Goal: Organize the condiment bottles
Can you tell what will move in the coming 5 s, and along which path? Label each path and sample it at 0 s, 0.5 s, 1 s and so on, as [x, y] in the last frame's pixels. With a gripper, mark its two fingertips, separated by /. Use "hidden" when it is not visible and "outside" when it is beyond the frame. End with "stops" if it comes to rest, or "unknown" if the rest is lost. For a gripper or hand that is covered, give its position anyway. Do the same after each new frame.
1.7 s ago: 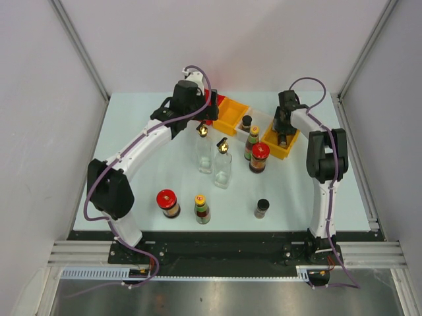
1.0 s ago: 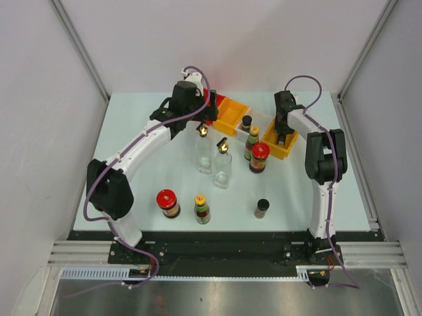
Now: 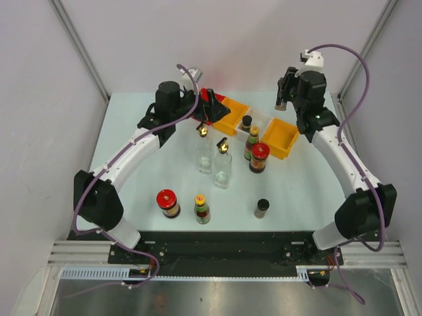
black-capped spice jar with dark label: [282, 99] [261, 98] [240, 98] [235, 101] [239, 107] [237, 116] [236, 121] [240, 117] [246, 101] [255, 108] [260, 112]
robot's left gripper: [214, 106]/[230, 110] [230, 99]/[238, 112] [238, 103]/[244, 117] [240, 105]/[243, 110] [243, 112]/[245, 115] [236, 121]/[239, 127] [235, 124]/[238, 131] [233, 116]/[241, 134] [221, 96]/[237, 116] [180, 92]/[206, 98] [164, 103]/[189, 102]
robot's right gripper: [281, 82]/[289, 83] [252, 83]/[258, 83] [236, 83]/[240, 82] [231, 87]/[235, 86] [230, 93]/[242, 87] [243, 94]/[258, 86] [232, 113]/[245, 108] [235, 110]/[243, 107] [246, 91]/[256, 88] [254, 99]/[264, 98] [262, 102]/[271, 102]

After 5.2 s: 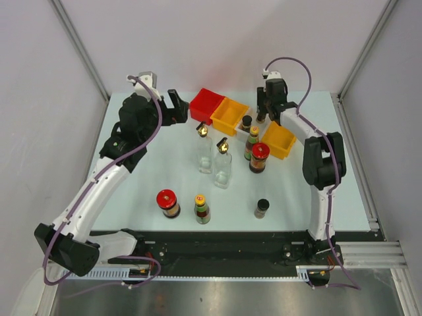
robot's left gripper: [163, 105]/[187, 103] [162, 105]/[185, 102] [161, 108]/[183, 105] [160, 109]/[183, 106] [160, 109]/[182, 106] [154, 113]/[176, 109] [143, 118]/[167, 114] [149, 129]/[172, 126] [151, 132]/[174, 128] stops
robot's right gripper: [260, 106]/[268, 105] [254, 108]/[263, 107] [252, 108]/[260, 107] [251, 108]/[262, 106] [253, 101]/[266, 100] [270, 72]/[295, 74] [262, 121]/[287, 120] [251, 180]/[274, 178] [252, 200]/[274, 198] [252, 204]/[266, 203] [253, 207]/[269, 206]

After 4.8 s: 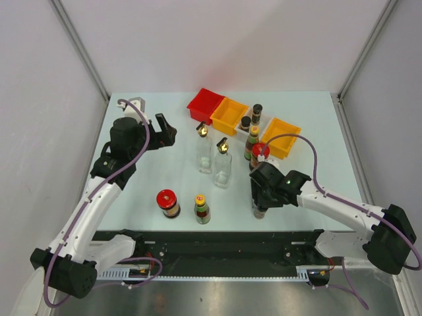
black-capped spice shaker: [262, 209] [262, 208] [281, 166] [284, 120] [269, 110] [263, 114] [261, 117] [260, 120] stops
robot's right gripper: [254, 205]/[267, 204] [257, 207]/[268, 206] [271, 169]/[282, 170] [290, 119]/[302, 121] [265, 110]/[275, 111] [260, 114]/[269, 114] [258, 122]/[267, 122] [258, 122]/[267, 122] [257, 120]/[266, 120] [255, 120]/[269, 120] [256, 120]/[270, 119]

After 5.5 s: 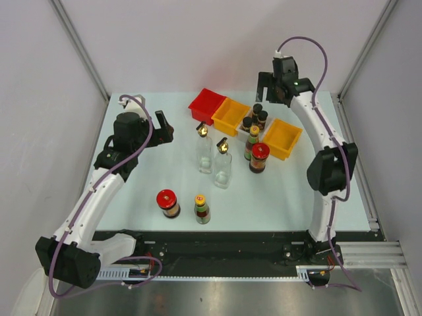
yellow-capped sauce bottle: [251, 144] [251, 144] [251, 144] [251, 144] [251, 144] [251, 144] [256, 118] [281, 112] [287, 119] [285, 122] [285, 122]
robot's right gripper: [260, 99]/[282, 100] [252, 115]/[274, 113] [247, 127]/[262, 125] [246, 132]/[258, 131] [250, 134]/[258, 133] [250, 133]/[258, 132] [253, 107]/[262, 106] [290, 95]/[299, 96] [287, 108]/[295, 109] stops

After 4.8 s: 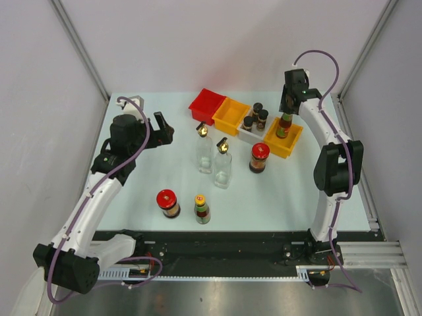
yellow-capped sauce bottle: [202, 209] [202, 209] [202, 209] [202, 209] [202, 209] [202, 209] [203, 209] [208, 209] [216, 205] [257, 163] [287, 134]
robot's left gripper: [149, 133]/[172, 129] [150, 134]/[172, 130] [150, 135]/[172, 131] [149, 136]/[172, 133] [149, 140]/[172, 137] [151, 143]/[173, 140] stops
robot's right gripper: [286, 110]/[294, 111] [280, 106]/[301, 110] [276, 105]/[301, 109] [247, 151]/[273, 145] [205, 201]/[224, 181] [189, 204]/[205, 188] [193, 202]/[203, 192] [196, 202]/[202, 196] [210, 197]/[217, 191] [257, 160]/[266, 156] [289, 117]/[300, 116]

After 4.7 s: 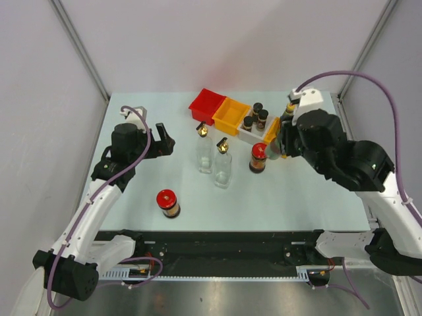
yellow-capped sauce bottle: [279, 142] [293, 127] [287, 121] [283, 126] [282, 129] stops
robot's left gripper: [151, 144]/[173, 141] [151, 144]/[173, 141] [152, 146]/[174, 143] [151, 146]/[173, 143] [152, 146]/[174, 143] [149, 146]/[171, 143] [149, 141]/[172, 142] [188, 135]/[208, 144] [191, 131]/[209, 136] [195, 126]/[210, 129] [199, 130]/[211, 133]
robot's right gripper: [280, 135]/[290, 132] [291, 114]/[300, 113] [286, 107]/[295, 107] [282, 113]/[290, 114] [282, 119]/[290, 120] [279, 118]/[294, 120] [276, 110]/[299, 115] [280, 103]/[304, 109] [278, 112]/[302, 117] [280, 114]/[304, 119] [281, 115]/[305, 121]

